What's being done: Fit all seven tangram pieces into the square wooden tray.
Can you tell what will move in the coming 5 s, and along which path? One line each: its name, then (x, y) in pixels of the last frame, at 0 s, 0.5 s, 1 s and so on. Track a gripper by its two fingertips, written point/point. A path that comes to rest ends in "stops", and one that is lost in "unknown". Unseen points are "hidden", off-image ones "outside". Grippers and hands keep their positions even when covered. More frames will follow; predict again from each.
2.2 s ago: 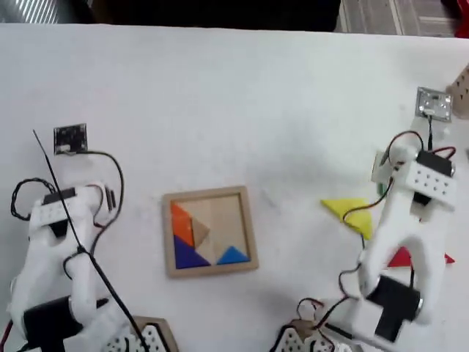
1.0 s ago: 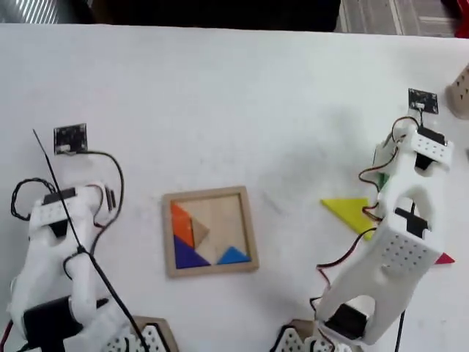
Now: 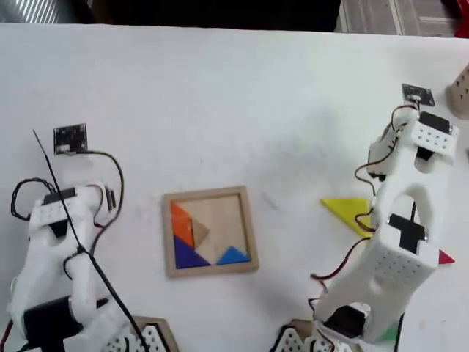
right gripper: (376, 175)/(399, 183) (380, 186)/(406, 191) (449, 222)/(466, 239) (440, 224)/(458, 240) (409, 231)/(430, 245) (387, 256)/(409, 266) (369, 279)/(392, 288) (380, 312)/(396, 334) (381, 309)/(395, 332) (373, 285)/(393, 300) (350, 261)/(375, 263)

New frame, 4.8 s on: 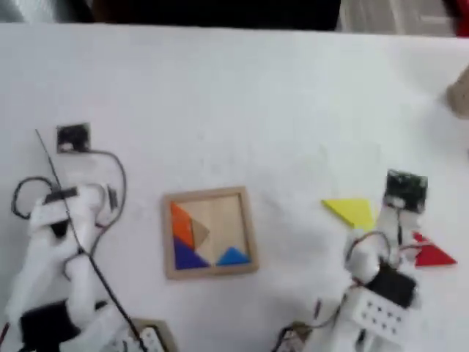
green square tangram piece: hidden hidden hidden hidden (329, 232) hidden hidden (314, 222) hidden hidden hidden
right gripper: (359, 264)/(385, 271) (336, 257)/(360, 252) (314, 249)/(335, 234) (314, 249)/(335, 233) (314, 245)/(340, 226) (313, 244)/(336, 227) (307, 238)/(330, 222) (302, 232)/(325, 216) (300, 228)/(325, 217) (298, 225)/(326, 219) (296, 220)/(326, 216)

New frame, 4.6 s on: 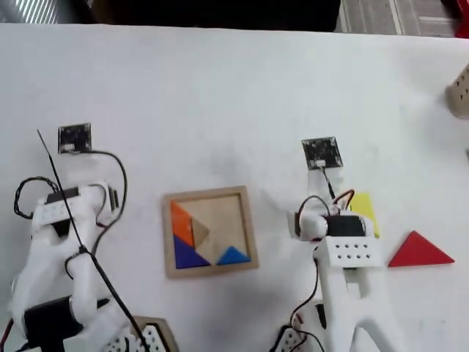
green square tangram piece: hidden hidden hidden (312, 215) (312, 215) (312, 215) (305, 211) (295, 205) hidden hidden (228, 227)
left gripper: (111, 199)/(91, 200) (111, 199)/(91, 200) (111, 199)/(91, 200) (111, 199)/(91, 200) (111, 199)/(91, 200) (111, 199)/(91, 200) (109, 199)/(90, 200) (103, 199)/(84, 201) (81, 196)/(62, 203) (75, 196)/(57, 203) (74, 195)/(56, 203)
right gripper: (298, 224)/(326, 219) (295, 218)/(326, 215) (293, 212)/(326, 210) (291, 208)/(326, 207) (290, 208)/(326, 208) (293, 208)/(327, 209) (288, 205)/(319, 207) (269, 207)/(297, 204) (220, 231)/(242, 214) (213, 236)/(234, 217) (217, 236)/(237, 217)

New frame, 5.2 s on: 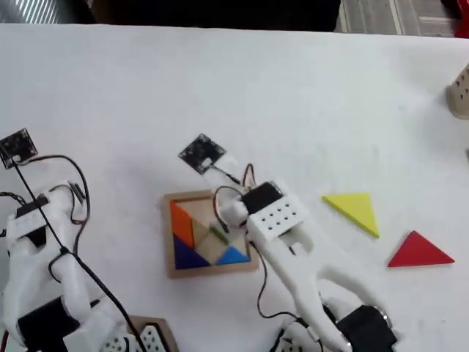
green square tangram piece: (228, 227) hidden hidden hidden (227, 228) (224, 232) (220, 238) (220, 238) (220, 238) (219, 239) (215, 244)
right gripper: (218, 236)/(238, 217) (211, 243)/(231, 223) (204, 250)/(223, 230) (208, 246)/(228, 226) (227, 233)/(243, 217) (234, 232)/(245, 220) (223, 239)/(236, 227) (216, 243)/(229, 230) (224, 238)/(235, 226) (229, 235)/(238, 224) (223, 234)/(233, 224)

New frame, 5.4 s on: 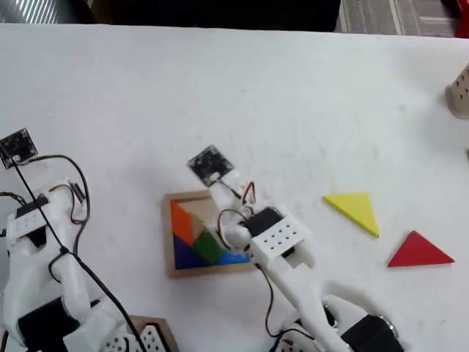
left gripper: (74, 195)/(56, 202) (74, 195)/(56, 202) (74, 195)/(56, 202) (75, 195)/(57, 202) (83, 193)/(64, 199) (93, 196)/(74, 200) (106, 205)/(86, 206) (122, 219)/(102, 217) (125, 221)/(104, 217) (121, 216)/(101, 212) (120, 211)/(100, 207)
right gripper: (218, 234)/(228, 224) (210, 230)/(221, 221) (202, 227)/(214, 218) (220, 212)/(236, 205) (275, 202)/(299, 199) (301, 225)/(330, 222) (320, 241)/(347, 240) (330, 246)/(357, 248) (345, 242)/(373, 246) (355, 232)/(385, 236) (336, 220)/(368, 209)

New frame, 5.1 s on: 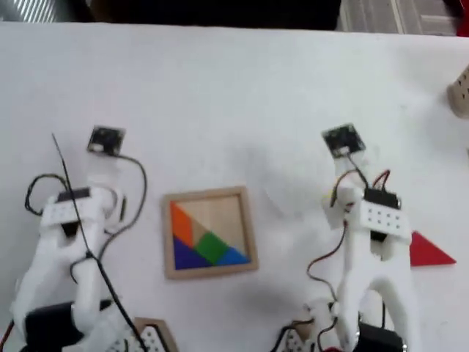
yellow triangle tangram piece: (356, 209) (356, 209) (356, 209) (356, 209) (356, 209) (357, 208) (358, 207) (362, 205) (370, 204) (373, 206) (376, 210)
right gripper: (333, 217)/(365, 203) (335, 217)/(364, 197) (334, 218)/(362, 196) (341, 222)/(365, 198) (346, 222)/(368, 198) (347, 219)/(368, 196) (347, 216)/(368, 195) (347, 213)/(368, 193) (346, 211)/(367, 193) (350, 219)/(373, 200) (356, 228)/(381, 209)

